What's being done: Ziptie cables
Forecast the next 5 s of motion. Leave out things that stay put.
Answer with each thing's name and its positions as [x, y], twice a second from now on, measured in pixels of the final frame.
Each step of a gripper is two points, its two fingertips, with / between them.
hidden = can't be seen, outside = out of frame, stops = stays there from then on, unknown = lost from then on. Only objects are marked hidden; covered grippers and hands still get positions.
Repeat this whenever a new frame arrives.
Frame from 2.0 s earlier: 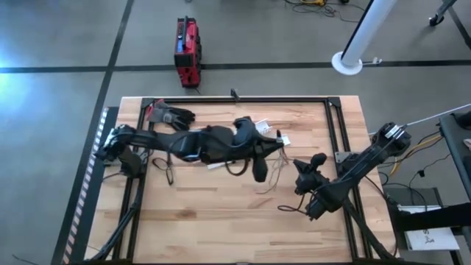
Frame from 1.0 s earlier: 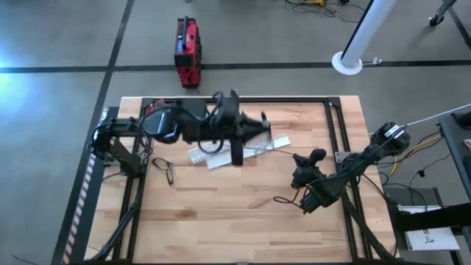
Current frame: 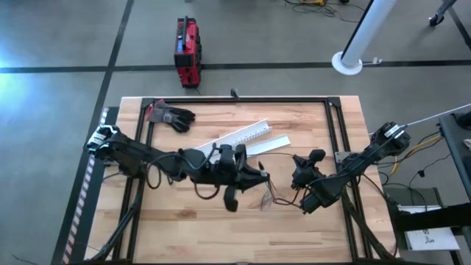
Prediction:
bundle of coloured wires: [268, 188] [267, 212] [287, 225] [285, 222] [276, 216] [266, 203] [264, 192] [263, 187] stops
black zip tie: [260, 154] [260, 155] [260, 155] [260, 156] [261, 157] [261, 159] [260, 166] [259, 170] [257, 172] stops
left gripper: [269, 175]/[269, 178] [269, 200]/[268, 203] [292, 214]/[291, 218] [288, 202]/[288, 205] [275, 194]/[274, 197] [266, 175]/[267, 178] [267, 155]/[268, 158] [265, 144]/[267, 146] [262, 137]/[266, 139] [260, 134]/[265, 137] [252, 150]/[256, 155]
right gripper: [294, 155]/[293, 157] [294, 155]/[293, 157] [294, 155]/[293, 157] [294, 155]/[293, 157] [296, 155]/[295, 157] [294, 158]/[294, 160] [293, 163]/[292, 165] [291, 167]/[290, 170] [289, 170]/[288, 172] stops

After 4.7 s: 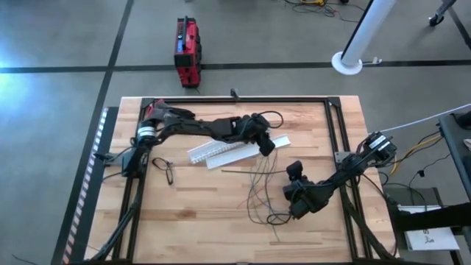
left gripper: [259, 133]/[265, 135] [248, 160]/[250, 167] [236, 187]/[234, 199] [222, 193]/[220, 204] [226, 188]/[224, 199] [254, 174]/[254, 185] [265, 170]/[265, 180] [270, 169]/[271, 178] [272, 169]/[272, 176] stops

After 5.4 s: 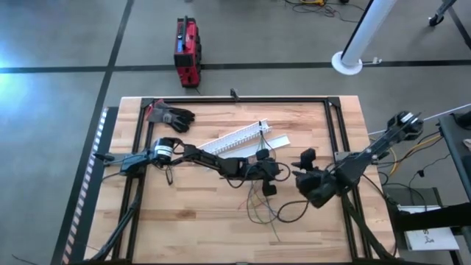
right gripper: [291, 163]/[291, 172] [290, 167]/[291, 174] [288, 166]/[289, 174] [286, 168]/[286, 173] [283, 170]/[283, 174] [281, 170]/[281, 174] [280, 170]/[280, 174] [280, 167]/[280, 176] [282, 169]/[283, 178] [283, 173]/[284, 178] [281, 176]/[282, 180]

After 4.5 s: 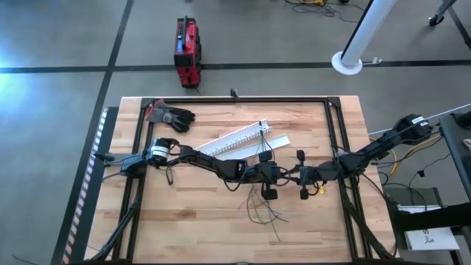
bundle of coloured wires: [261, 183] [261, 183] [261, 183] [261, 183] [261, 183] [261, 183] [261, 183] [261, 183] [257, 181] [253, 180] [252, 180]
left gripper: [274, 174]/[274, 177] [273, 176]/[273, 179] [271, 178]/[271, 181] [269, 180]/[269, 183] [269, 180]/[269, 183] [269, 180]/[269, 183] [269, 180]/[269, 183] [267, 177]/[268, 184] [261, 173]/[262, 185] [251, 170]/[253, 182] [240, 165]/[244, 177]
right gripper: [283, 173]/[284, 178] [281, 176]/[282, 180] [278, 179]/[279, 183] [276, 181]/[277, 184] [275, 181]/[276, 184] [274, 181]/[275, 184] [273, 182]/[274, 185] [273, 182]/[273, 185] [272, 182]/[273, 184] [272, 184]/[273, 186] [274, 190]/[275, 193]

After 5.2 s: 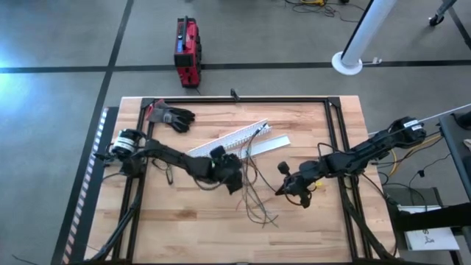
bundle of coloured wires: [252, 180] [252, 180] [253, 181] [253, 182] [254, 183] [256, 184] [257, 185] [258, 187] [260, 196] [259, 207] [258, 208]
black zip tie: [260, 172] [261, 168] [261, 166] [261, 166] [262, 167] [262, 167] [262, 167] [264, 169] [267, 176] [270, 186] [268, 192]
left gripper: [235, 163]/[241, 174] [237, 152]/[241, 163] [244, 161]/[247, 173] [244, 168]/[247, 178] [245, 171]/[249, 181] [247, 175]/[251, 183] [248, 178]/[253, 185] [247, 179]/[252, 186] [250, 192]/[253, 199] [246, 201]/[248, 208] [238, 188]/[243, 197]
right gripper: [275, 193]/[276, 195] [274, 187]/[274, 189] [273, 185]/[274, 187] [273, 185]/[274, 187] [273, 185]/[274, 187] [273, 185]/[274, 187] [273, 185]/[274, 187] [277, 188]/[277, 190] [282, 196]/[283, 198] [287, 203]/[288, 205] [286, 205]/[287, 208]

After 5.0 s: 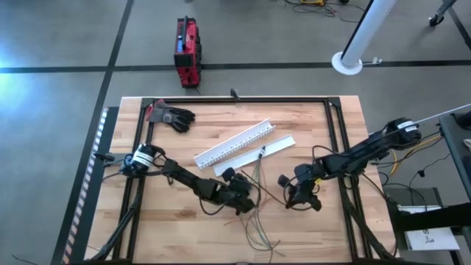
black zip tie: [268, 192] [264, 190] [261, 188] [257, 185] stops
left gripper: [238, 188]/[243, 197] [227, 187]/[233, 196] [216, 185]/[223, 195] [205, 184]/[213, 194] [213, 182]/[218, 192] [220, 181]/[223, 191] [226, 175]/[228, 184] [231, 168]/[233, 177] [235, 168]/[236, 176] [239, 170]/[239, 176] [240, 173]/[241, 177]
right gripper: [286, 205]/[287, 208] [282, 205]/[284, 208] [279, 205]/[281, 208] [276, 205]/[277, 208] [276, 206]/[277, 208] stops

